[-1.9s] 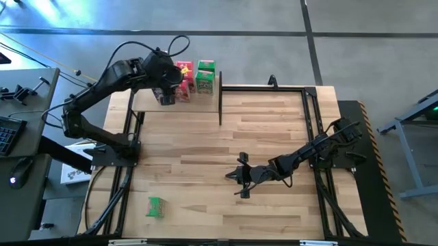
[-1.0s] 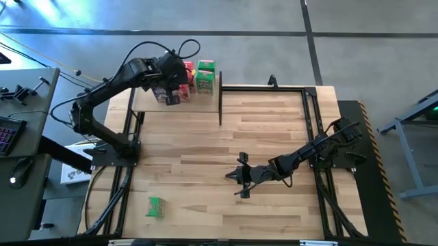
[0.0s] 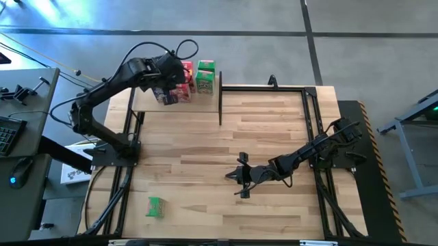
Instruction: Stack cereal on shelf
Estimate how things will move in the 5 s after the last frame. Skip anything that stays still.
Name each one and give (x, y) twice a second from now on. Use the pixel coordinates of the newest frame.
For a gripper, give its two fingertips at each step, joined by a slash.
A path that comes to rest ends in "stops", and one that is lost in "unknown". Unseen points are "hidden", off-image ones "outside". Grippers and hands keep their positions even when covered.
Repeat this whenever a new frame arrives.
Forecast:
green cereal box: (155, 207) (155, 207) (155, 207) (155, 207) (155, 207) (155, 207) (155, 207) (155, 207) (156, 207) (168, 187) (192, 127)
robot's left gripper: (174, 81)/(174, 81) (178, 82)/(178, 82) (175, 82)/(175, 82) (160, 137)/(160, 137) (151, 179)/(152, 179) (142, 195)/(150, 201) (145, 200)/(157, 204) (147, 202)/(159, 206) (151, 201)/(158, 205) (162, 179)/(166, 185) (185, 125)/(186, 133)

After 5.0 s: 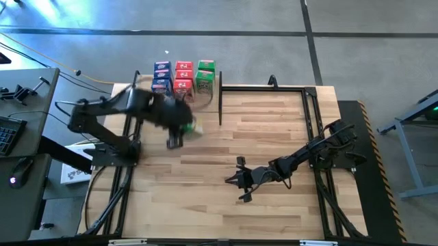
green cereal box: (192, 127) (202, 104) hidden hidden (207, 92) stops
robot's left gripper: (185, 125)/(186, 133) (200, 97)/(199, 104) (204, 90)/(202, 98) (203, 85)/(201, 95) (200, 83)/(199, 94) (200, 102)/(200, 105) (189, 114)/(189, 114) stops
robot's right gripper: (225, 182)/(225, 182) (225, 182)/(225, 182) (225, 182)/(225, 182) (225, 182)/(225, 182) (225, 181)/(225, 181) (222, 138)/(222, 138) (217, 104)/(217, 104) (213, 95)/(213, 95) (215, 91)/(215, 91) (214, 93)/(214, 93) (216, 88)/(216, 88)

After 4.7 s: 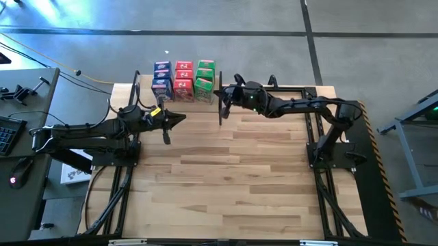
robot's left gripper: (186, 116)/(186, 117) (186, 116)/(186, 116) (186, 116)/(186, 116) (187, 123)/(187, 124) (180, 124)/(180, 124) (180, 124)/(180, 124) (180, 124)/(180, 124) (175, 122)/(175, 123) (173, 129)/(173, 129) stops
robot's right gripper: (214, 92)/(214, 92) (212, 95)/(212, 95) (212, 94)/(212, 94) (219, 98)/(219, 98) (241, 120)/(241, 120) (263, 123)/(263, 123) (270, 127)/(270, 127) (274, 126)/(274, 126) stops

